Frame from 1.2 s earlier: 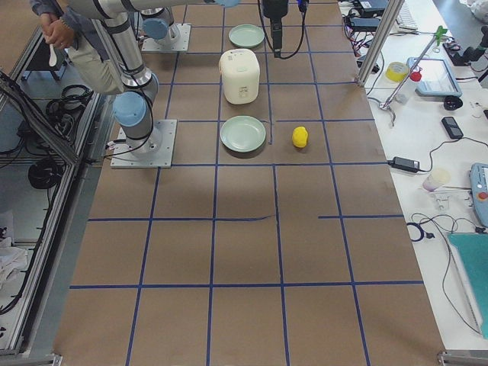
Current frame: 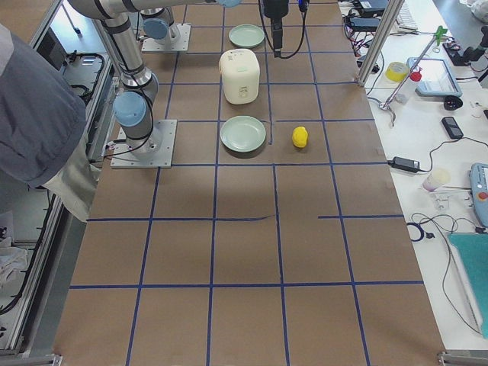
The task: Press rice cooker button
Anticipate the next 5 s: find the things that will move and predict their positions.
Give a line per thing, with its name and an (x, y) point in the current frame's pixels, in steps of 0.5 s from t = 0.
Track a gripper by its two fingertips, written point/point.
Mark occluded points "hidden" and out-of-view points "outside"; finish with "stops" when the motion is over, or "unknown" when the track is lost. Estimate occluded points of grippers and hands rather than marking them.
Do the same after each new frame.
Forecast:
black robot gripper: (278, 57)/(278, 56) (274, 59)/(274, 58) (272, 61)/(272, 59) (271, 61)/(271, 59) (261, 62)/(261, 61) (251, 64)/(251, 62) (241, 65)/(241, 63) (242, 67)/(242, 65) (242, 68)/(242, 67) (242, 69)/(242, 68) (257, 63)/(257, 62)

